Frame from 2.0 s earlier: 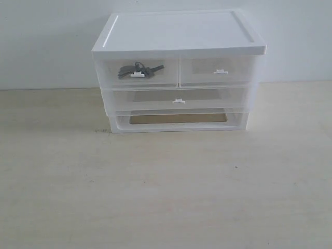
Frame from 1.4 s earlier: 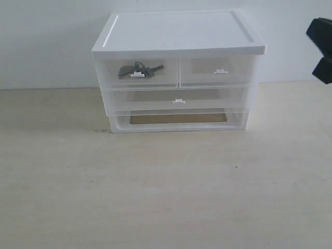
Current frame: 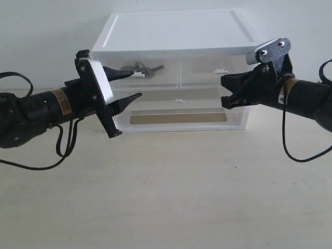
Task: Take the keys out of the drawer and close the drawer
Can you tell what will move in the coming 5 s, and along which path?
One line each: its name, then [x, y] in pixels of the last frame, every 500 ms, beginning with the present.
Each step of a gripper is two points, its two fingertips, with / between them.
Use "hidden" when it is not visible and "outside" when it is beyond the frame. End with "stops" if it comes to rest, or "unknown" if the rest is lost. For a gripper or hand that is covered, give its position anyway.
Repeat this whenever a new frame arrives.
bunch of keys: [140, 71] [140, 71] [140, 71] [141, 77] [141, 77] [141, 77] [141, 77] [141, 75] [141, 77] [141, 81] [141, 81]
small clear plastic drawer: [141, 70] [141, 70] [141, 70] [140, 74] [140, 74] [140, 74] [140, 74] [140, 72] [140, 74] [139, 77] [139, 78]
robot's left gripper: [131, 74]/[139, 95] [137, 71]/[139, 80] [139, 74]/[139, 77] [141, 84]/[142, 86] [136, 86]/[136, 89] [140, 75]/[143, 96] [138, 74]/[140, 89] [139, 74]/[140, 87] [138, 79]/[138, 81] [145, 91]/[145, 93] [137, 82]/[138, 84]

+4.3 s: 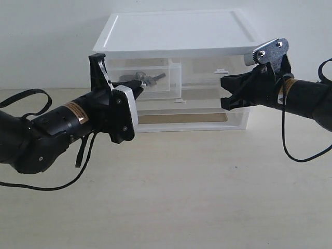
robot's left gripper: [140, 85]/[141, 87] [142, 95]/[142, 97] [125, 51]/[127, 53] [129, 34]/[131, 34] [159, 23]/[161, 22] [139, 5]/[144, 9] [41, 12]/[62, 31] [106, 61]/[112, 75] [147, 55]/[151, 86] [150, 64]/[154, 91] [150, 77]/[152, 91]

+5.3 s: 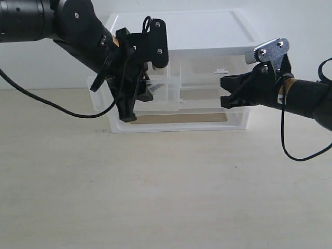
bunch of keys: [139, 91] [139, 110] stops
small clear plastic drawer: [137, 85] [138, 98] stops
robot's left gripper: [149, 89]/[150, 101] [156, 108]/[156, 111] [155, 92]/[157, 127] [151, 51]/[166, 85] [140, 65]/[159, 81] [138, 83]/[157, 99] [140, 81]/[158, 98] [132, 38]/[142, 46] [77, 33]/[79, 35] outside outside

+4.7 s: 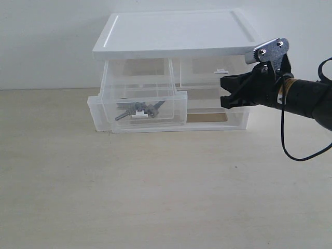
robot's right gripper: [223, 82]/[223, 82] [223, 82]/[223, 82] [223, 82]/[223, 82] [223, 82]/[223, 82] [223, 82]/[223, 82] [223, 82]/[223, 82] [223, 82]/[223, 82] [222, 81]/[222, 81] [221, 71]/[221, 71] [182, 75]/[182, 75] [116, 90]/[134, 67]

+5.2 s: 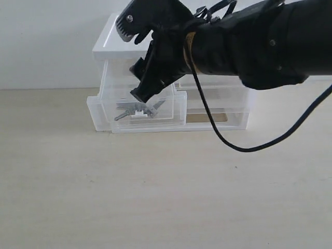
bunch of keys: [139, 110] [139, 110] [139, 110] [142, 113] [145, 116] [147, 118] [147, 123] [146, 128] [145, 132] stops
small clear plastic drawer: [138, 98] [138, 98] [138, 98] [141, 100] [144, 102] [147, 104] [146, 107] [145, 110] stops
white plastic drawer cabinet: [178, 71] [178, 71] [178, 71] [183, 72] [187, 73] [191, 74] stops
robot's right gripper: [132, 71]/[155, 41] [136, 107]/[152, 74] [134, 112]/[143, 82] [141, 109]/[142, 104] [148, 114]/[149, 110] [148, 118]/[148, 115] [144, 141]/[149, 116] [136, 100]/[144, 70] [146, 62]/[146, 61] [158, 49]/[158, 49] [147, 64]/[147, 64]

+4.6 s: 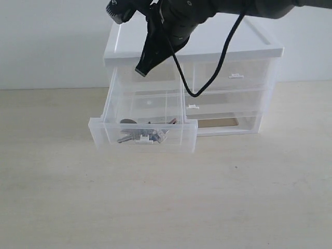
robot's right gripper: [158, 49]/[158, 48] [148, 67]/[148, 67] [148, 48]/[148, 48] [149, 44]/[150, 44] [133, 124]/[146, 104] [132, 103]/[145, 83] [143, 111]/[153, 90] [140, 115]/[150, 95] [140, 117]/[150, 97] [134, 125]/[144, 106] [129, 128]/[139, 109]

